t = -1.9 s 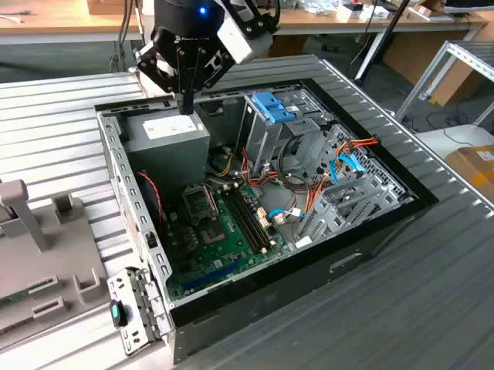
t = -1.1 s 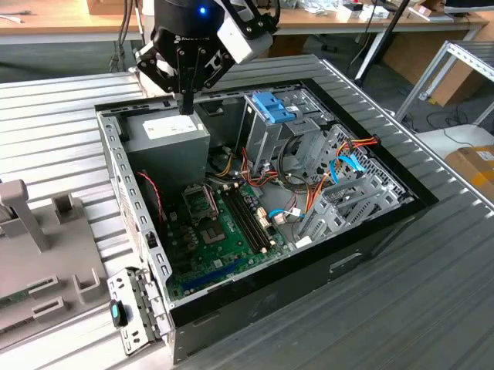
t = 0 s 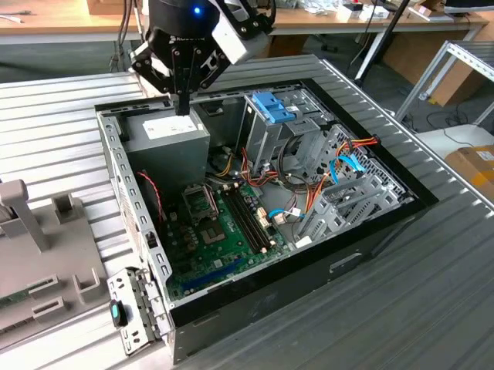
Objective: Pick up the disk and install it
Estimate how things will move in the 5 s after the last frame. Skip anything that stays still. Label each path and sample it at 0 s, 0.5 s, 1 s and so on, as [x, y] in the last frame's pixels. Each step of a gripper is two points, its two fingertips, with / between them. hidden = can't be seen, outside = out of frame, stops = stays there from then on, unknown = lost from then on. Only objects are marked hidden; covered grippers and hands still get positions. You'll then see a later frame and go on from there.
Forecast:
gripper: [184, 111]/[184, 111] [180, 112]/[180, 112] [179, 112]/[179, 112] [172, 113]/[172, 113] [163, 115]/[162, 115] [154, 116]/[153, 116] [142, 118]/[142, 118] [142, 118]/[142, 118] [142, 118]/[141, 118] [139, 119]/[138, 119] [129, 121]/[129, 121]

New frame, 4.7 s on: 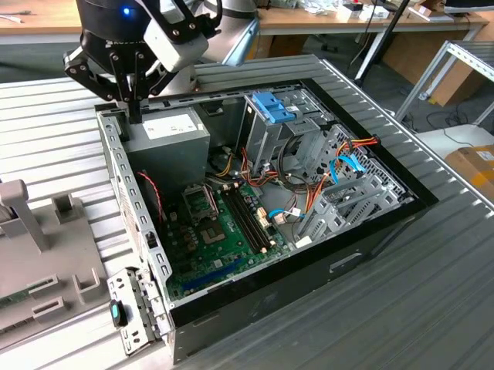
gripper: [136, 119]/[135, 120] [123, 122]/[122, 122] [106, 125]/[105, 125] [94, 127]/[93, 127] [93, 127]/[92, 127] [92, 127]/[92, 127] [77, 130]/[77, 130] [58, 133]/[57, 133] [37, 137]/[36, 137] [5, 143]/[4, 143] outside

